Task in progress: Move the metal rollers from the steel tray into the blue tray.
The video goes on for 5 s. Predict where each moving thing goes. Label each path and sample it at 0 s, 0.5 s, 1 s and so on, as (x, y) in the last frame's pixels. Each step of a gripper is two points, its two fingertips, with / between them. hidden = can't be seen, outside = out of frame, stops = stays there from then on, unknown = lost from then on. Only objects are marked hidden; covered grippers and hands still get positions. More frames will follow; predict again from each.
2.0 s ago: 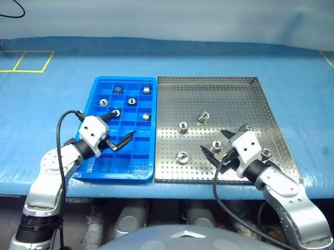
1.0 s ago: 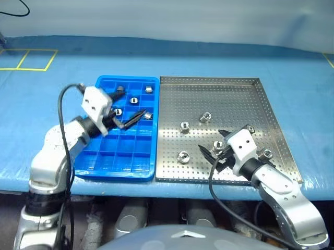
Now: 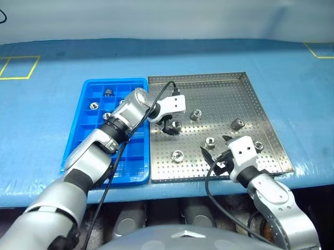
metal roller: (176, 126) (177, 126) (131, 92) (89, 118) (95, 122) (93, 128) hidden (86, 134) (83, 135) hidden hidden
metal roller: (177, 156) (177, 155) (176, 156) (187, 157) (184, 156) (180, 155) (179, 154) (176, 153) (171, 152) (150, 102) (108, 125)
metal roller: (196, 115) (195, 114) (194, 113) (209, 118) (206, 117) (200, 115) (197, 114) (193, 112) (190, 111) (193, 112) (204, 115)
metal roller: (210, 143) (209, 141) hidden hidden hidden hidden (211, 142) (208, 139) (206, 138) (205, 138) hidden
metal roller: (238, 124) (236, 123) (235, 123) (251, 132) (247, 130) (242, 126) (239, 124) (233, 121) (231, 120) (234, 121) (245, 127)
metal roller: (257, 147) (255, 145) (254, 145) (268, 157) (265, 154) (259, 150) (258, 147) hidden hidden (252, 144) (262, 151)
left gripper: (178, 118)/(180, 134) (180, 121)/(179, 131) (134, 89)/(138, 97) (91, 113)/(97, 121) (96, 117)/(101, 126) (108, 122)/(112, 134) (176, 119)/(176, 143) (178, 142)/(172, 163) (175, 147)/(171, 159) (154, 95)/(158, 108) (110, 120)/(117, 128)
right gripper: (200, 146)/(222, 135) (200, 144)/(222, 133) (169, 130)/(190, 117) (151, 135)/(168, 116) (155, 135)/(172, 117) (169, 136)/(189, 120) (205, 148)/(226, 135) (206, 152)/(230, 141) (204, 146)/(228, 134) (169, 132)/(190, 116) (138, 139)/(153, 117)

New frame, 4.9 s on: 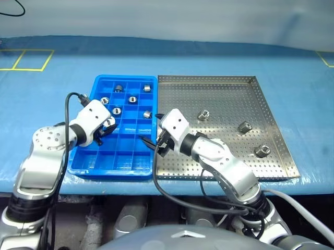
metal roller: hidden hidden hidden (80, 137) (77, 139) (75, 140) hidden (105, 122) (111, 119) (111, 118) (104, 121)
metal roller: (109, 122) (107, 137) (111, 141) hidden hidden hidden (98, 150) (115, 140) hidden (124, 134) (117, 138)
metal roller: (204, 115) (204, 115) (204, 115) (192, 112) (183, 111) (169, 104) (140, 89) (100, 123) (87, 139) (93, 140) (93, 150)
metal roller: hidden (217, 143) (217, 143) (206, 139) (199, 136) (197, 135) hidden (223, 146) (227, 149) (226, 149) (220, 145)
metal roller: (245, 127) (245, 127) (245, 127) (232, 121) (223, 116) (222, 116) (226, 118) (247, 129) (258, 136) (258, 136) (250, 132)
metal roller: (262, 151) (262, 151) (262, 151) (250, 142) (242, 137) (242, 136) (245, 139) (265, 153) (273, 162) (273, 162) (267, 157)
left gripper: (111, 117)/(117, 126) (109, 132)/(115, 140) (121, 98)/(137, 115) (173, 101)/(178, 117) (188, 104)/(189, 120) (172, 99)/(174, 113) (140, 83)/(146, 95) (98, 117)/(107, 128) (86, 134)/(95, 143) (92, 135)/(100, 143) (91, 135)/(112, 140)
right gripper: (139, 136)/(154, 115) (135, 149)/(147, 124) (143, 145)/(157, 122) (166, 143)/(185, 124) (188, 139)/(211, 126) (184, 132)/(207, 121) (155, 124)/(175, 107) (123, 140)/(136, 115) (111, 154)/(122, 127) (111, 156)/(121, 129) (119, 148)/(130, 123)

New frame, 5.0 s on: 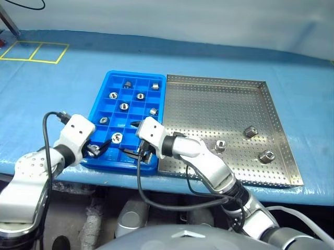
metal roller: (104, 121) hidden (82, 132) (82, 132) (82, 132) (89, 129) (99, 123) (101, 122) (100, 123) hidden (83, 131)
metal roller: (117, 138) (106, 144) hidden (98, 147) (98, 147) hidden (115, 138) (114, 138) (113, 139) hidden hidden
metal roller: (93, 150) hidden (75, 164) (75, 164) (75, 163) (81, 159) (90, 151) hidden hidden hidden hidden
metal roller: (220, 145) (210, 141) (201, 137) (201, 137) (202, 135) (162, 107) (129, 111) (126, 118) (128, 123) (124, 128) hidden
metal roller: (250, 132) (239, 124) (226, 118) (226, 118) (227, 118) (234, 122) (245, 128) (247, 129) (247, 129) hidden hidden
metal roller: (267, 157) hidden (244, 139) (244, 139) (245, 139) (252, 144) (262, 152) (264, 153) (263, 153) hidden hidden
left gripper: (91, 135)/(112, 140) (139, 97)/(158, 114) (161, 106)/(175, 126) (159, 117)/(173, 136) (155, 125)/(170, 143) (130, 122)/(148, 138) (106, 127)/(129, 138) (108, 125)/(131, 135) (116, 120)/(138, 132) (126, 115)/(147, 128) (132, 114)/(151, 128)
right gripper: (119, 148)/(130, 123) (187, 116)/(205, 108) (199, 135)/(215, 128) (193, 138)/(209, 128) (196, 137)/(207, 129) (157, 110)/(166, 103) (125, 115)/(133, 107) (143, 114)/(152, 106) (172, 109)/(182, 101) (209, 108)/(220, 102) (220, 111)/(233, 111)

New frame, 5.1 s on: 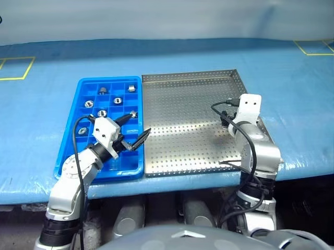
metal roller: (83, 131) (82, 132) (92, 127) (102, 122) (102, 122) hidden (68, 142) (67, 144) (68, 142) (70, 141) hidden
metal roller: hidden hidden hidden (115, 139) (115, 139) hidden (86, 156) (85, 157) (86, 156) (88, 155) (99, 148)
metal roller: hidden hidden hidden (92, 151) (92, 151) hidden (64, 176) (63, 178) (64, 176) (66, 174) hidden
metal roller: hidden hidden hidden (133, 123) (133, 123) (122, 127) (101, 135) (100, 137) (102, 135) (104, 134) (115, 130)
metal roller: hidden hidden hidden (137, 130) hidden (139, 140) hidden hidden hidden hidden (135, 140)
metal roller: hidden hidden hidden (266, 155) (266, 155) hidden (233, 132) (232, 132) (232, 132) (224, 115) (165, 112)
left gripper: (133, 114)/(151, 128) (130, 116)/(149, 129) (110, 127)/(132, 137) (89, 137)/(114, 146) (95, 132)/(120, 142) (129, 106)/(147, 122) (167, 114)/(178, 134) (168, 119)/(179, 140) (168, 123)/(179, 143) (161, 118)/(173, 136) (120, 116)/(140, 131)
right gripper: (223, 112)/(236, 113) (219, 114)/(230, 114) (176, 124)/(186, 120) (133, 134)/(142, 126) (141, 143)/(149, 134) (202, 124)/(214, 117) (232, 134)/(247, 131) (228, 127)/(244, 128) (221, 129)/(239, 128) (215, 116)/(229, 112) (160, 116)/(170, 108)

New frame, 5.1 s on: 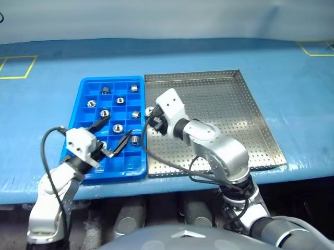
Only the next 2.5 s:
metal roller: hidden (96, 125) (100, 123) (96, 125) (84, 131) (84, 131)
metal roller: (102, 146) (110, 141) (113, 140) (114, 140) hidden hidden
metal roller: (118, 129) (127, 125) (131, 124) (127, 125) (117, 129) (117, 129)
metal roller: (151, 113) (124, 142) (121, 154) (121, 161) (114, 166) (115, 162)
left gripper: (110, 116)/(132, 130) (84, 134)/(109, 144) (81, 134)/(107, 144) (95, 121)/(120, 133) (124, 106)/(145, 121) (127, 109)/(146, 124)
right gripper: (147, 117)/(156, 108) (121, 148)/(129, 137) (120, 155)/(128, 142) (141, 149)/(151, 135) (178, 137)/(192, 127) (189, 137)/(204, 130)

